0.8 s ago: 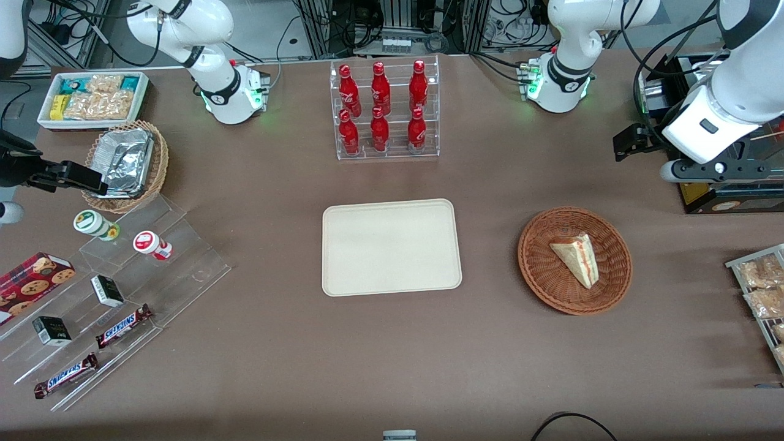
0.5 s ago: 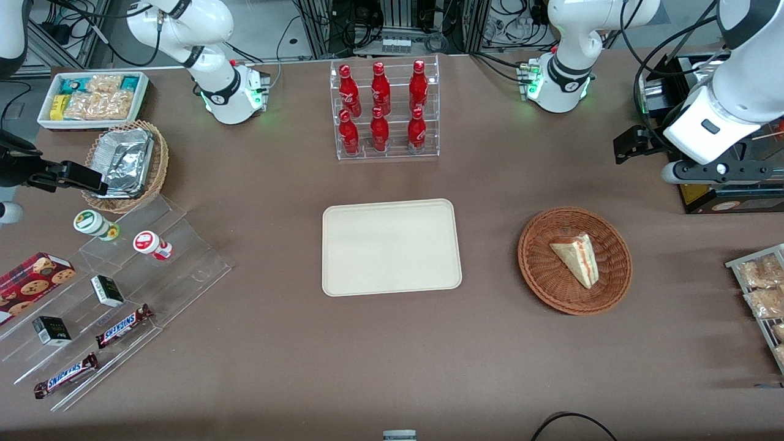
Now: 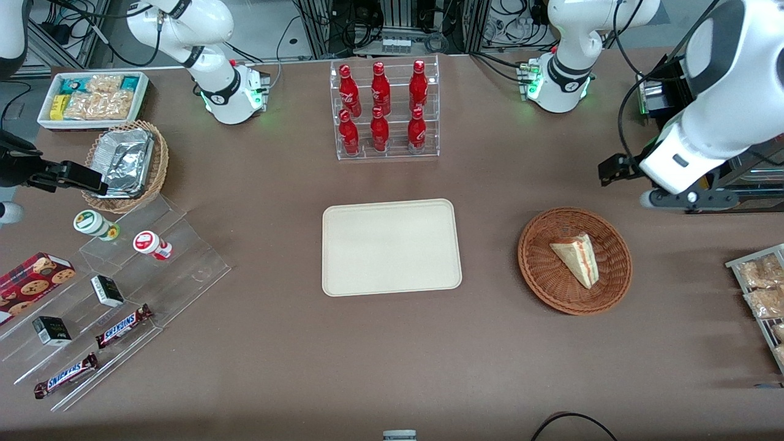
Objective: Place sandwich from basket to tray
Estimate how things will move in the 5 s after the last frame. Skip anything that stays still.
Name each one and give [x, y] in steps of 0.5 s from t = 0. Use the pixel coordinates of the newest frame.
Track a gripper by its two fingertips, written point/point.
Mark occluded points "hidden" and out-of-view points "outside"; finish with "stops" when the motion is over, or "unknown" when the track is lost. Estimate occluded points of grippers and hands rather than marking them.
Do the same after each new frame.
triangular sandwich: [578, 258] [578, 258] [578, 258] [578, 258] [578, 258] [578, 258] [581, 257] [584, 256] [566, 256] [522, 258] [455, 254]
gripper: [605, 181]/[651, 182] [581, 210]/[621, 211] [568, 223]/[605, 224] [570, 236]/[603, 226] [569, 247]/[597, 230] [569, 253]/[596, 236] [566, 257]/[589, 240] [574, 247]/[582, 242] [576, 244]/[582, 242] [518, 237]/[524, 237] [447, 235]/[453, 235]

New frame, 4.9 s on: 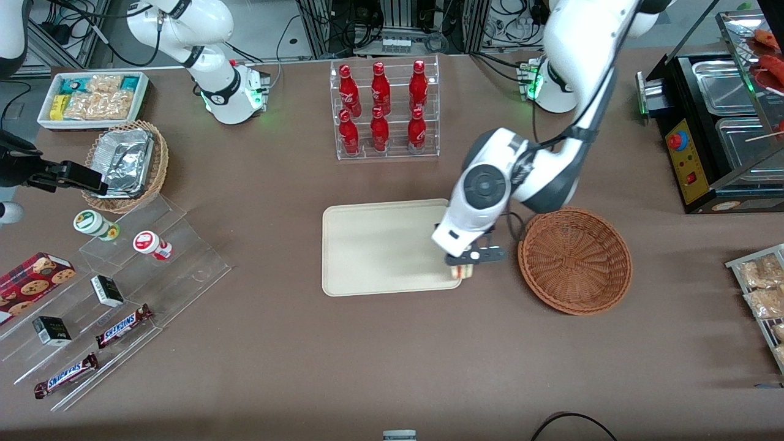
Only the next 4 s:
triangular sandwich: [461, 255] [426, 251] [391, 246] stops
gripper: [456, 236]/[462, 235] [401, 228]/[407, 227] [386, 230]/[391, 229] [387, 233]/[392, 231] [376, 238]/[397, 233] [372, 234]/[406, 227] [429, 242]/[467, 234] [501, 249]/[542, 246] [566, 222]/[610, 223]

